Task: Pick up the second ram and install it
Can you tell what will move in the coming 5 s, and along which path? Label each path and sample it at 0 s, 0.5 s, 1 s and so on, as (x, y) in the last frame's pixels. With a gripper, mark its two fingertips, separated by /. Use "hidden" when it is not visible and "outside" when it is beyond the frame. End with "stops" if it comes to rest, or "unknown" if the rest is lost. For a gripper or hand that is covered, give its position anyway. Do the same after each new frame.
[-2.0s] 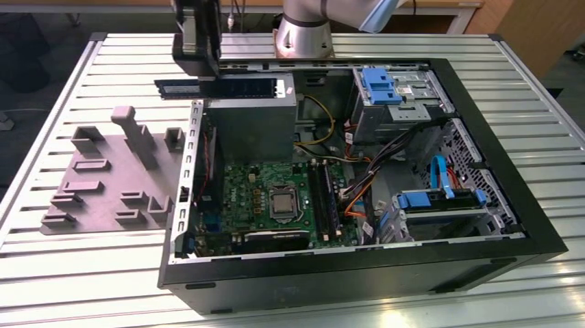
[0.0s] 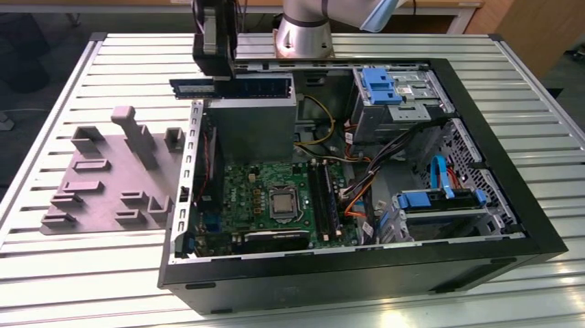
dark blue RAM stick: (231, 88) (231, 88) (232, 89) (232, 89) (233, 89) (240, 90) (246, 91) (253, 91) (259, 92) (268, 93) (276, 93)
gripper: (226, 99)/(225, 102) (226, 99)/(226, 102) (227, 99)/(226, 102) (227, 99)/(226, 102) (227, 99)/(226, 102) (230, 99)/(228, 102) (238, 100)/(237, 102) (250, 101)/(250, 103) (256, 102)/(255, 104) (264, 103)/(263, 105) (279, 103)/(278, 105)

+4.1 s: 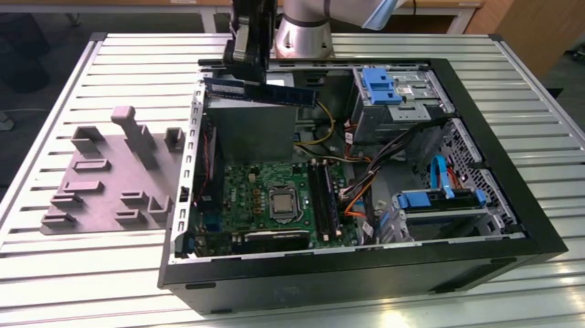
dark blue RAM stick: (261, 92) (269, 93) (278, 93) (285, 94) stops
gripper: (256, 102)/(255, 105) (268, 103)/(267, 105) (279, 103)/(278, 105) stops

